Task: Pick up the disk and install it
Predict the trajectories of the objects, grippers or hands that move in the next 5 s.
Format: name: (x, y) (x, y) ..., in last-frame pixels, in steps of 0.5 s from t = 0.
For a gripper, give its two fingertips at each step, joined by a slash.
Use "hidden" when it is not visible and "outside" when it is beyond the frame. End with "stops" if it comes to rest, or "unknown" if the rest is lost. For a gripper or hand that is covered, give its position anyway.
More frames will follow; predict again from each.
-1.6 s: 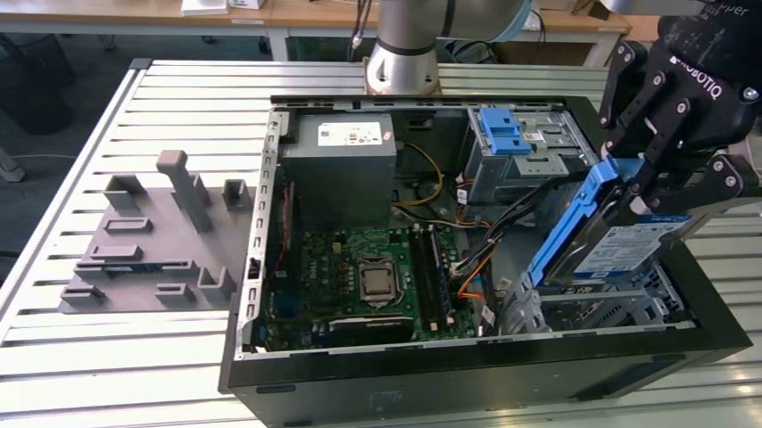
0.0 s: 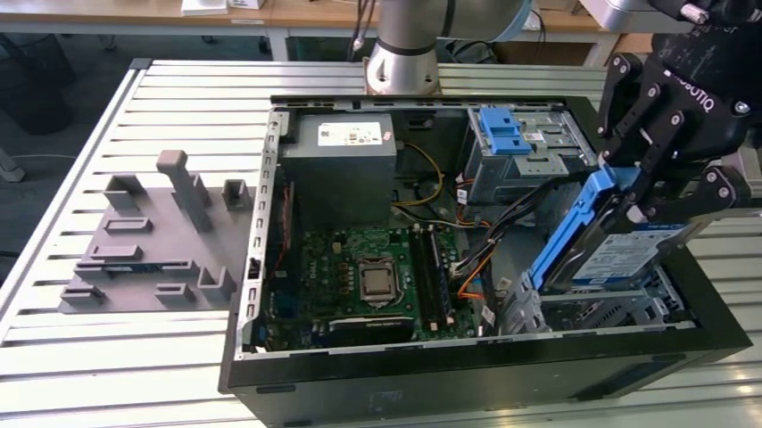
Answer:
hard disk in blue caddy: (626, 232) (625, 234) (624, 236) (622, 237) (622, 238) (621, 240) (619, 241) (618, 242) stops
gripper: (600, 198)/(615, 225) (599, 200)/(613, 227) (597, 202)/(612, 229) (596, 204)/(610, 231) (595, 205)/(609, 232) (594, 207)/(608, 234) (593, 208)/(607, 235) (592, 210)/(606, 237) stops

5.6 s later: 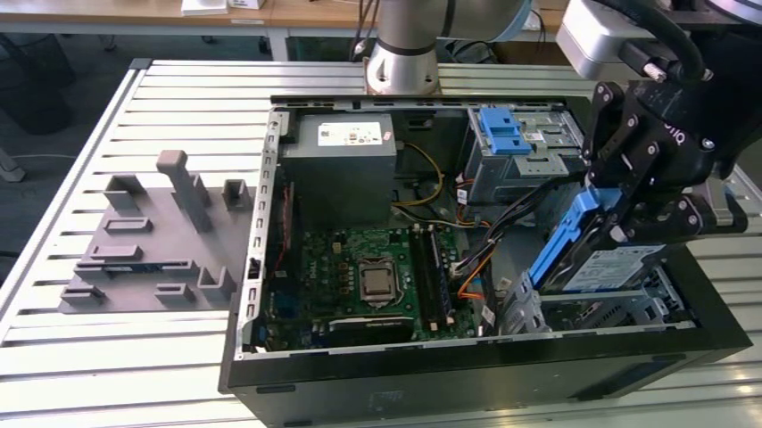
hard disk in blue caddy: (613, 247) (612, 249) (612, 250) (610, 251) (609, 253) (608, 254) (607, 256) (606, 257) stops
gripper: (588, 215)/(601, 242) (587, 216)/(600, 243) (586, 218)/(599, 244) (585, 219)/(598, 245) (584, 220)/(597, 247) (583, 222)/(596, 248) (582, 223)/(595, 249) (581, 224)/(594, 251) stops

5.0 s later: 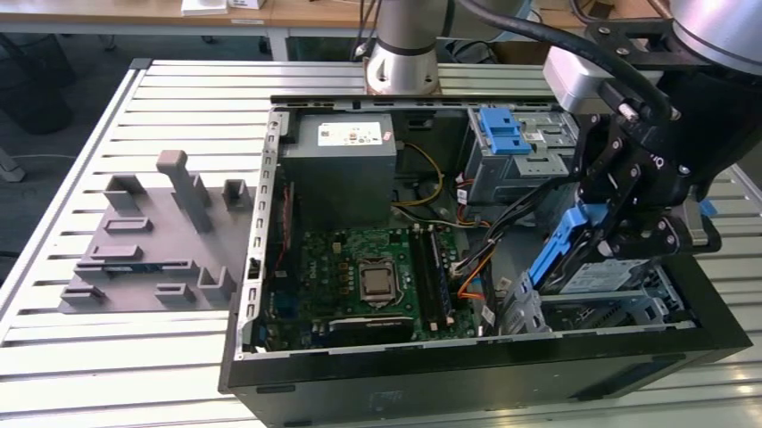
hard disk in blue caddy: (602, 262) (602, 262) (601, 263) (599, 265) (598, 267) (597, 268) (595, 270) (594, 271) stops
gripper: (578, 229)/(590, 255) (577, 230)/(589, 256) (576, 231)/(588, 257) (575, 233)/(587, 259) (574, 234)/(586, 260) (573, 235)/(585, 261) (573, 236)/(584, 262) (572, 238)/(583, 264) stops

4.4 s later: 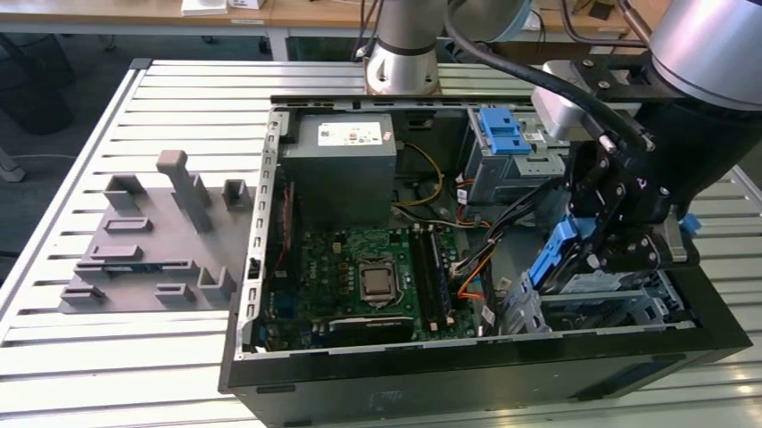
hard disk in blue caddy: (593, 273) (591, 275) (590, 276) (589, 277) (588, 278) (587, 279) (586, 281) (585, 282) (585, 283) (569, 303) (563, 311)

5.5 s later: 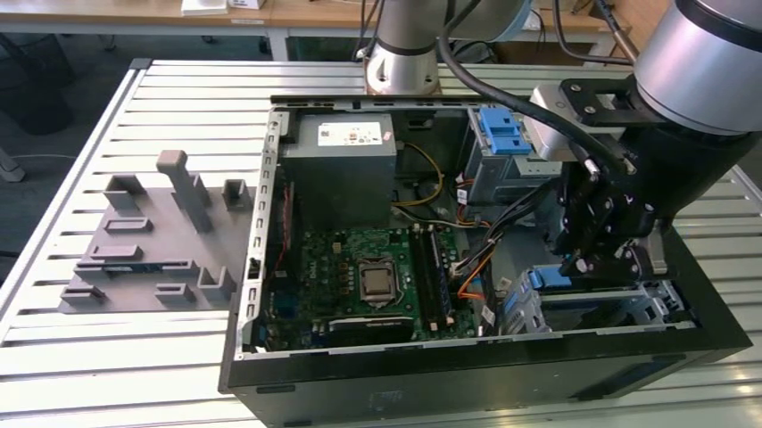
gripper: (563, 248)/(575, 276) (567, 259)/(570, 265) (568, 262)/(569, 262) (568, 262)/(569, 262) (568, 262)/(568, 262) (568, 262)/(568, 263) (569, 262)/(569, 263) (573, 262)/(574, 262) (578, 261)/(579, 262) stops

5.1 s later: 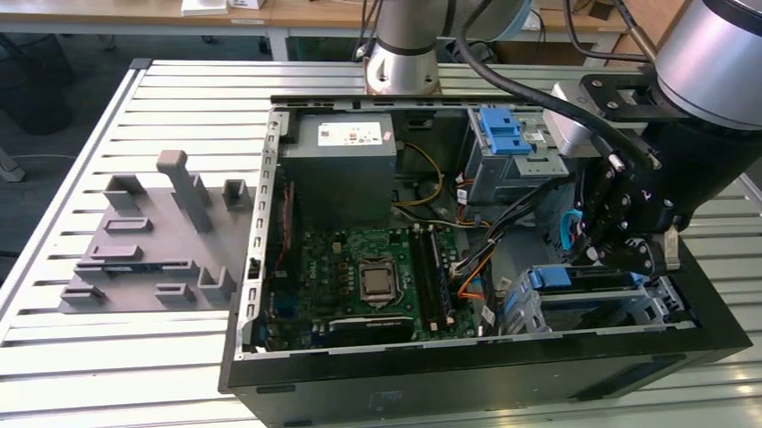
gripper: (582, 259)/(582, 259) (587, 257)/(588, 257) (594, 254)/(594, 255) (601, 252)/(601, 252) (608, 250)/(609, 250) (615, 247)/(615, 248) (620, 244)/(621, 245) (622, 241)/(622, 241) (619, 235)/(619, 236) (615, 227)/(616, 227) (614, 219)/(614, 220)

